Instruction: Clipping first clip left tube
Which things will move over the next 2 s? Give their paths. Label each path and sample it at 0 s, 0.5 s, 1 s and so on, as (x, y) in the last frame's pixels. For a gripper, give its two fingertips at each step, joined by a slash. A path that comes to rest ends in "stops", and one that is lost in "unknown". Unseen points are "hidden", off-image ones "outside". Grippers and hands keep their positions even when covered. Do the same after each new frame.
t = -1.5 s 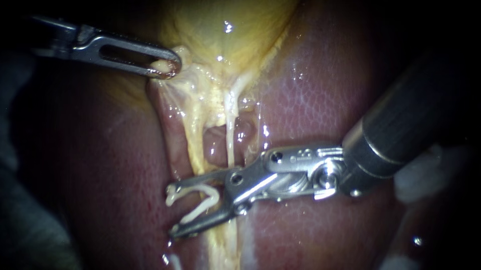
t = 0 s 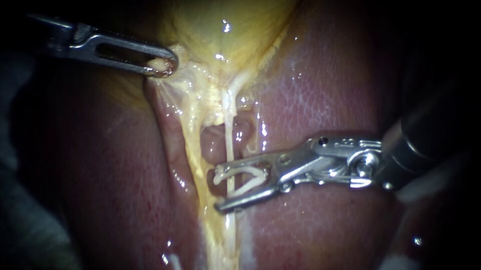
white surgical clip: (241, 181) (221, 189) (202, 196) (195, 202) (193, 207)
right gripper: (216, 172)/(216, 208) (195, 179)/(196, 216) (174, 187)/(176, 223) (167, 199)/(170, 222) (164, 209)/(168, 220)

